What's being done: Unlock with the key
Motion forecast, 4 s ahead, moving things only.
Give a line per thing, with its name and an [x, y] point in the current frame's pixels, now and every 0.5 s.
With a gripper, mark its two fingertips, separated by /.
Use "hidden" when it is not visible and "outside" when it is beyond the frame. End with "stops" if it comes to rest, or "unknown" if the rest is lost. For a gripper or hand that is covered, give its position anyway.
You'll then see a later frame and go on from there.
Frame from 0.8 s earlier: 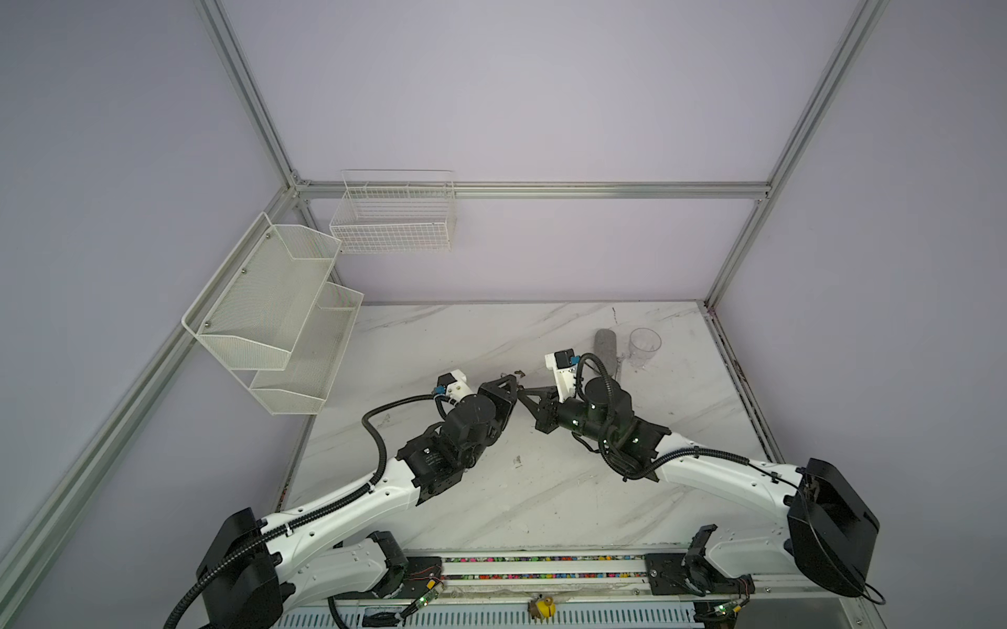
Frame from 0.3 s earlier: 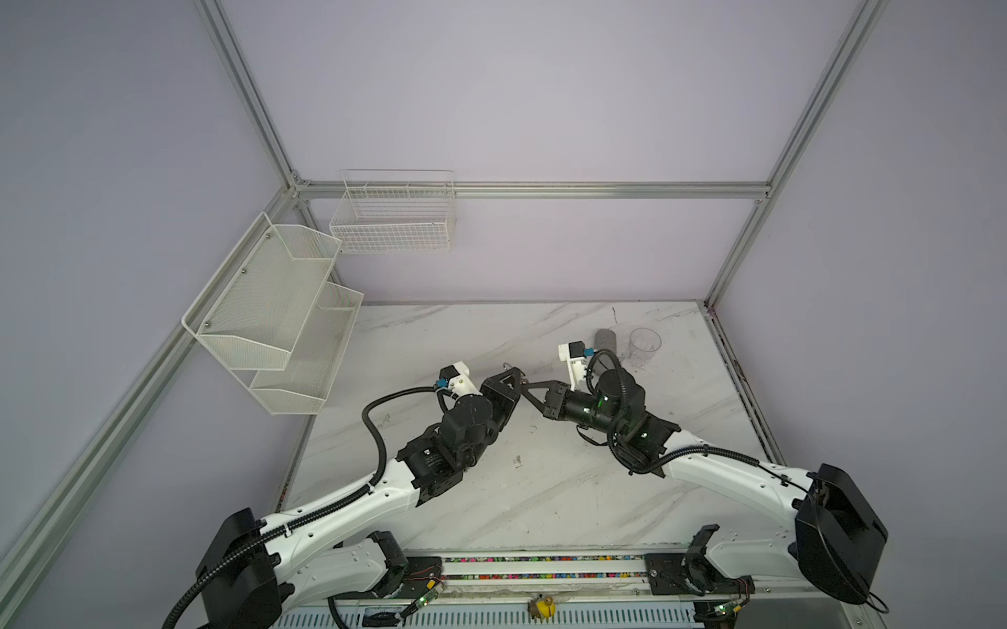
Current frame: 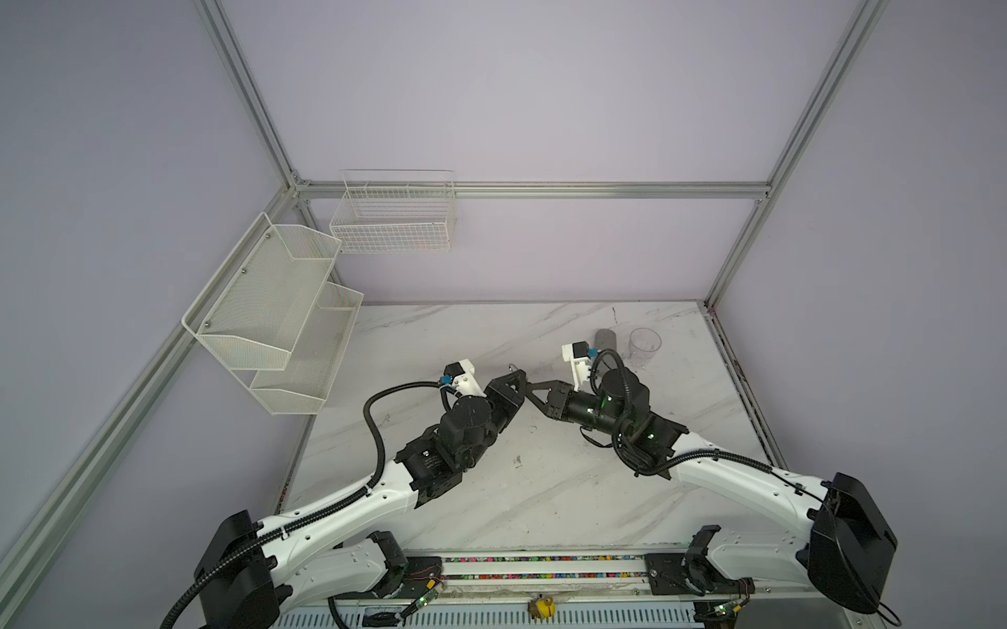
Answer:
brass padlock: [518, 377] [499, 388] [524, 406] [526, 404] [526, 409] [524, 425] [524, 444] [524, 459] [524, 459]
small key: [527, 385] hidden hidden hidden hidden hidden hidden [522, 472] [522, 472]
robot's left gripper: [520, 380]/[524, 374] [497, 392]/[506, 392] [521, 405]/[529, 411] [523, 402]/[531, 408] [520, 404]/[528, 409] [515, 431]/[524, 434] [519, 456]/[528, 457] [447, 399]/[490, 393] [368, 409]/[409, 400]
robot's right gripper: [522, 389]/[525, 389] [536, 373]/[553, 369] [527, 386]/[551, 380] [527, 389]/[551, 381] [533, 390]/[557, 381] [579, 372]/[612, 370] [601, 371]/[637, 377] [659, 355]/[696, 372] [653, 361]/[689, 371]

